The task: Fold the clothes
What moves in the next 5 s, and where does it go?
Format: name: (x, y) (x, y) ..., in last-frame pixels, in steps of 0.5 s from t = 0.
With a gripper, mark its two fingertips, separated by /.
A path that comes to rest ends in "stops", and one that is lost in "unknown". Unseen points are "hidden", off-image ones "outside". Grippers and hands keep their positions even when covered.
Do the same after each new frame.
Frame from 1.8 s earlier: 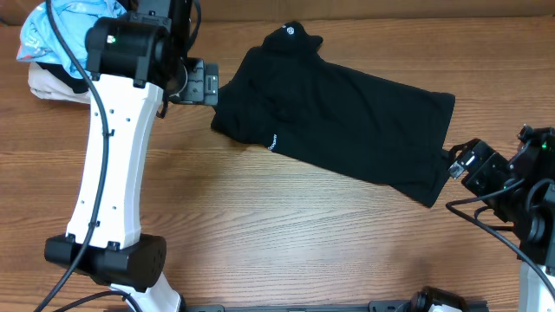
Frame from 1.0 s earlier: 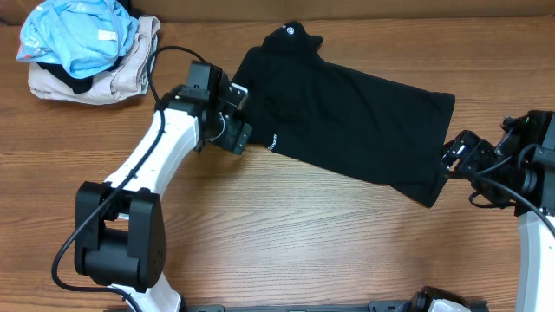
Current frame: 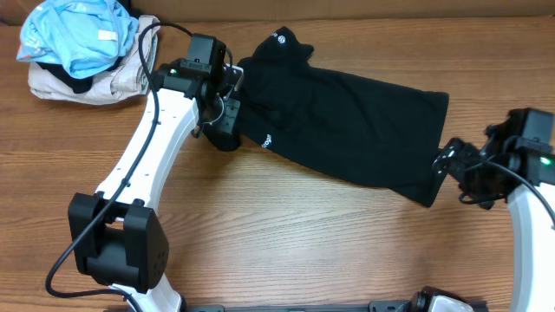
black T-shirt: (332, 120) (331, 120) (329, 121) (313, 133) (297, 144) (288, 151) stops
robot's left gripper: (222, 120)/(222, 120) (219, 120)/(219, 120) (218, 122)/(218, 122) (185, 146)/(185, 146) (175, 165)/(180, 165) (151, 176)/(197, 177) (190, 35)/(235, 41) (217, 61)/(252, 68) (222, 53)/(253, 60) (242, 61)/(243, 61) (235, 51)/(235, 51)
robot's right gripper: (431, 163)/(461, 187) (415, 187)/(435, 205) (423, 197)/(424, 198) (421, 201)/(422, 201) (417, 208)/(423, 214) (424, 175)/(446, 194) (402, 105)/(438, 117) (402, 102)/(437, 113) (403, 98)/(438, 109) (402, 100)/(435, 111) (399, 77)/(431, 86)

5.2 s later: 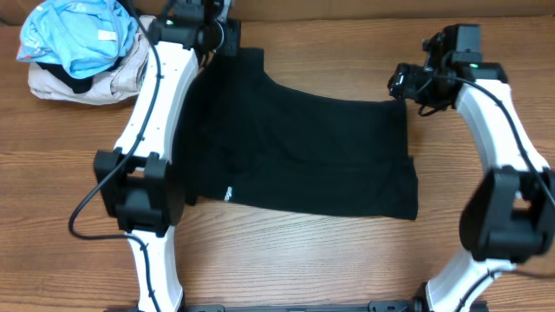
black T-shirt: (285, 147) (284, 146) (285, 147) (285, 150) (284, 161) (283, 167) (283, 167) (283, 167) (283, 167) (303, 167) (317, 165)
robot's left gripper: (228, 33)/(228, 33) (225, 40)/(226, 40) (224, 50)/(224, 50) (217, 66)/(218, 66) (197, 104)/(197, 104) (185, 141)/(217, 145) (177, 132)/(218, 138) (152, 64)/(203, 67) (146, 68)/(199, 71) (146, 65)/(199, 67) (147, 62)/(200, 65)
robot's right gripper: (390, 85)/(420, 94) (384, 98)/(407, 105) (390, 100)/(391, 100) (404, 101)/(404, 101) (410, 131)/(410, 131) (404, 167)/(406, 167) (399, 167)/(422, 178) (389, 173)/(414, 185) (396, 181)/(397, 182) (445, 171)/(445, 172) (430, 155)/(430, 155)

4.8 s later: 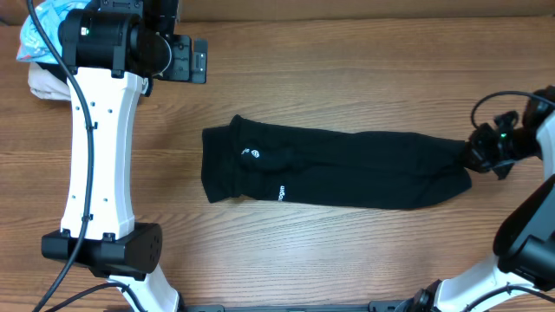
black T-shirt: (328, 166) (301, 165) (297, 164) (295, 164) (295, 164) (294, 164) (291, 162) (282, 158) (287, 159) (302, 165) (309, 166)
robot's left gripper: (146, 62)/(199, 65) (152, 66)/(203, 68) (159, 73)/(208, 76) (168, 105)/(215, 107) (187, 144)/(226, 144) (197, 174)/(228, 173) (210, 166)/(210, 166) (209, 157)/(209, 157) (221, 121)/(221, 121) (288, 125)/(288, 125) (322, 148)/(347, 175)
robot's right gripper: (454, 161)/(454, 161) (370, 147)/(371, 147) (306, 145)/(327, 149) (359, 126)/(385, 135) (365, 125)/(398, 134) (366, 124)/(399, 133) (369, 121)/(395, 128) (365, 157)/(365, 157) (354, 177)/(354, 177) (366, 164)/(366, 164) (476, 110)/(476, 111)

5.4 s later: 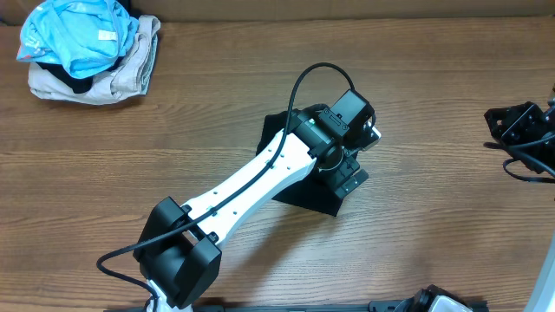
black T-shirt: (305, 162) (305, 162) (290, 159) (270, 151) (275, 153) (276, 149) (229, 82) (131, 18) (26, 4) (14, 5) (49, 16)
robot's left gripper: (324, 149)/(352, 182) (319, 164)/(352, 186) (289, 165)/(319, 190) (279, 159)/(311, 183) (302, 167)/(317, 174) (307, 167)/(307, 168) (249, 61)/(250, 61) outside outside outside outside
robot's right gripper: (487, 114)/(490, 116) (484, 119)/(487, 122) (484, 121)/(487, 124) (483, 123)/(486, 126) (484, 124)/(488, 127) (483, 126)/(486, 130) (483, 126)/(486, 130) (483, 127)/(486, 130) (483, 128)/(486, 132) (477, 128)/(480, 132) (462, 127)/(467, 132)

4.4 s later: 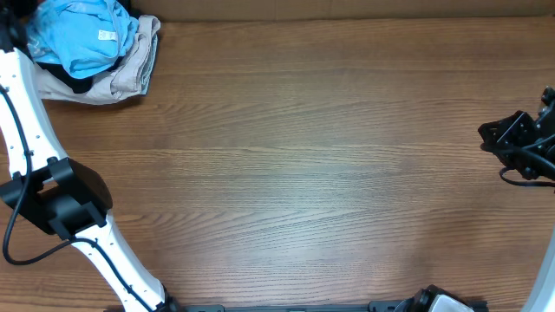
black T-shirt: (7, 3) (42, 14) (69, 22) stops
robot's left gripper: outside outside (96, 5)/(143, 10) outside stops
robot's right gripper: (480, 129)/(483, 132) (463, 128)/(466, 131) (464, 123)/(472, 130) (530, 62)/outside outside outside (469, 27)/(543, 13) (407, 133)/(461, 119) (386, 173)/(432, 160) (381, 184)/(425, 173) (382, 183)/(426, 173)

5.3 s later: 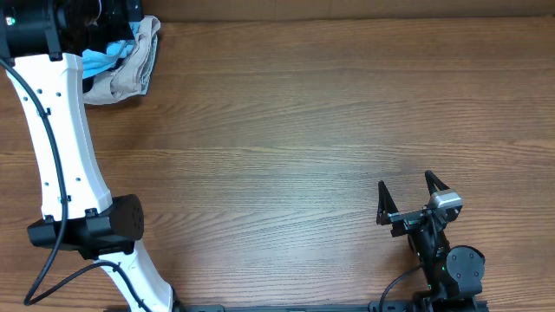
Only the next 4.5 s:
robot's left gripper: outside (84, 12)/(139, 10) (83, 126)/(145, 123) (114, 178)/(166, 173) (131, 186)/(176, 179) stops

